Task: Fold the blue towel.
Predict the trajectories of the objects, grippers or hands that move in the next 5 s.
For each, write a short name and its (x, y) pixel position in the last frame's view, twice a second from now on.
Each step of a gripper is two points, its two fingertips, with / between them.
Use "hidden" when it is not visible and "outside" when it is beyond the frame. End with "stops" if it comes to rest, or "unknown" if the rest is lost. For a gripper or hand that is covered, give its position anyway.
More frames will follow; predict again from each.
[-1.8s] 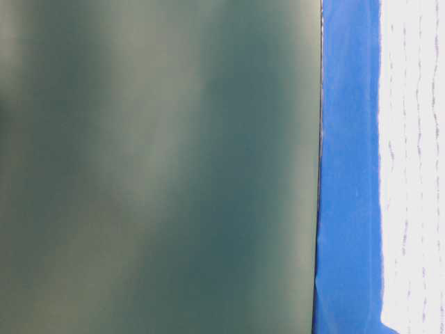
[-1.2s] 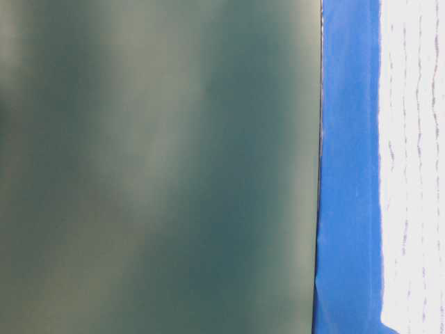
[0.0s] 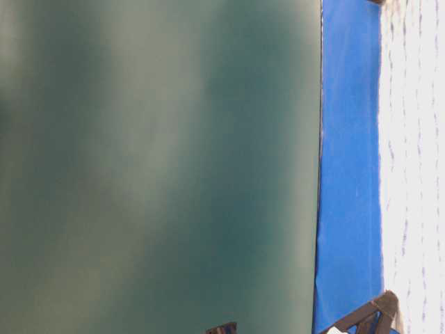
white towel with blue stripes: (414, 166) (412, 166) (411, 166) (400, 167) (424, 164) (441, 76) hidden hidden hidden hidden hidden
left gripper: (394, 295)/(390, 294) (390, 299)/(387, 297) (386, 303)/(383, 301) (364, 299)/(361, 297) (403, 324)/(399, 321) outside outside outside outside outside outside
right gripper: (382, 1)/(379, 1) (378, 2)/(374, 2) (373, 3)/(369, 3) outside outside outside outside outside outside outside outside

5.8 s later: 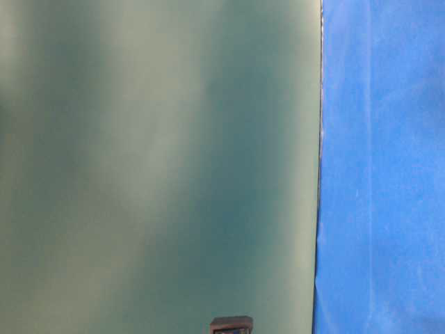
white towel with blue stripes: hidden (417, 160) (385, 158) (386, 157) (369, 100) (347, 34) (347, 22) (383, 27) (388, 77) (394, 101) (400, 110)
left gripper: outside outside outside (343, 276)/(338, 271) (313, 148)/(308, 145) (279, 0)/(274, 0) (311, 0)/(304, 0) (395, 3)/(388, 3) (432, 66)/(431, 62) (442, 144)/(429, 136) (434, 222)/(403, 211)
right gripper: outside outside outside outside outside outside outside (277, 80)/(274, 82) (287, 116)/(284, 120) (287, 126)/(284, 131) (283, 120)/(279, 124)

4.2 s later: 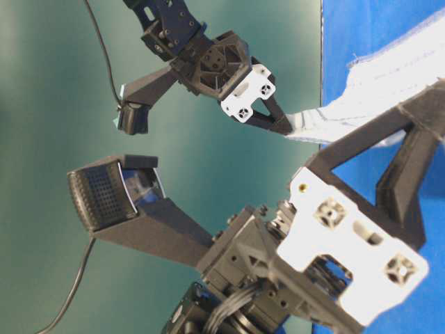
white towel with blue stripes: (389, 94) (396, 104) (400, 110) (400, 110) (400, 110) (400, 110) (400, 110) (400, 110) (396, 113) (392, 116) (390, 117)
left gripper: (444, 87)/(444, 82) (441, 173)/(420, 164) (417, 221)/(388, 211) (365, 217)/(345, 209) (313, 213)/(302, 207) (323, 178)/(317, 173) (345, 171)/(340, 167) (362, 159)/(359, 155) (352, 167)/(349, 163) (342, 175)/(339, 172) (341, 176)/(338, 172)
right gripper: (291, 129)/(288, 133) (286, 125)/(282, 129) (283, 107)/(278, 111) (282, 67)/(275, 72) (281, 28)/(272, 33) (301, 45)/(296, 49) (349, 79)/(346, 84) (366, 74)/(362, 81) (354, 78)/(350, 84) (342, 81)/(338, 86) (338, 75)/(334, 80)

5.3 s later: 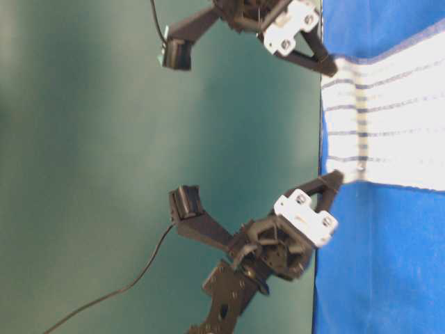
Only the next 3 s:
white towel with blue stripes: (389, 117) (407, 108) (421, 101) (423, 102) stops
left gripper: (342, 176)/(339, 172) (397, 188)/(392, 183) (441, 202)/(436, 196) (443, 225)/(440, 217) (444, 248)/(443, 238) (357, 281)/(349, 261) (291, 308)/(275, 278)
right gripper: (337, 70)/(333, 75) (383, 35)/(378, 40) (419, 7)/(413, 13) outside outside outside outside

